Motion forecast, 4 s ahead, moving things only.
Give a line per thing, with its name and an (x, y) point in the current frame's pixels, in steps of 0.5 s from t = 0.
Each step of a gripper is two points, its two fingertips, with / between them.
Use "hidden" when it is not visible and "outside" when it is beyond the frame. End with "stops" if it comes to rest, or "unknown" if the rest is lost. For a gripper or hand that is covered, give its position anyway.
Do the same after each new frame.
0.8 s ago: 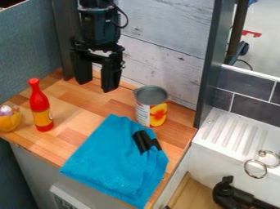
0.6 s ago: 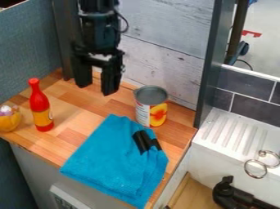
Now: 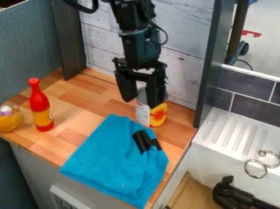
peach can: (151, 106) (151, 106) (151, 106) (151, 106) (133, 99) (123, 94) (98, 86) (94, 83) (91, 82)
black robot gripper: (130, 100)/(155, 106) (148, 107)/(171, 114) (160, 112)/(182, 119) (168, 115)/(189, 122) (153, 112)/(175, 112) (145, 105)/(167, 103) (111, 96)/(133, 95) (101, 94)/(123, 92) (95, 92)/(118, 90)

